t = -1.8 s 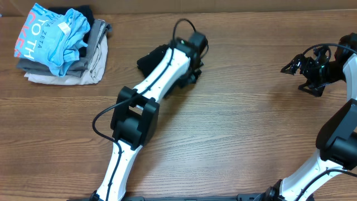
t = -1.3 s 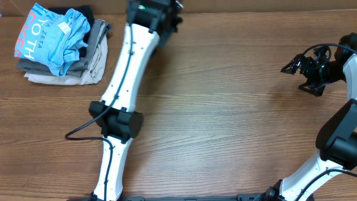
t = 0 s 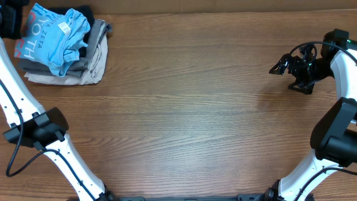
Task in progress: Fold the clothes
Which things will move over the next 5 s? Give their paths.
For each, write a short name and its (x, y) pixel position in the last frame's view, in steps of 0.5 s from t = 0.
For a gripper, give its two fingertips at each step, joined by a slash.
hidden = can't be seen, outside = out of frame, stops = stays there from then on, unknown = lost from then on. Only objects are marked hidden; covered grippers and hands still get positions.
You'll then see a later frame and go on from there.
black folded shirt: (8, 18) (30, 23) (52, 28) stops
robot's left gripper: outside/(1, 11) (31, 19)/(35, 21) (71, 17)/(96, 24) (77, 17)/(100, 17) (68, 10)/(93, 10) (63, 12)/(90, 11) stops
robot's right gripper: (270, 73)/(288, 87) (270, 73)/(288, 87) (270, 73)/(288, 87) (275, 71)/(295, 84) (305, 51)/(336, 63) (309, 59)/(341, 72) (296, 46)/(335, 47) (252, 99)/(283, 93) (245, 117)/(272, 112) stops

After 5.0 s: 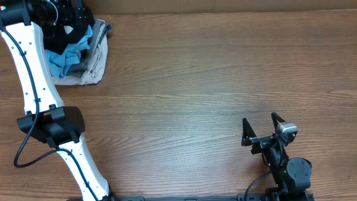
robot's left gripper: (62, 12)/(90, 11) (58, 21)/(88, 21) (79, 101)/(110, 102) (88, 109)/(121, 116) (98, 108)/(130, 119) (97, 110)/(130, 119) (95, 117)/(125, 120) stops

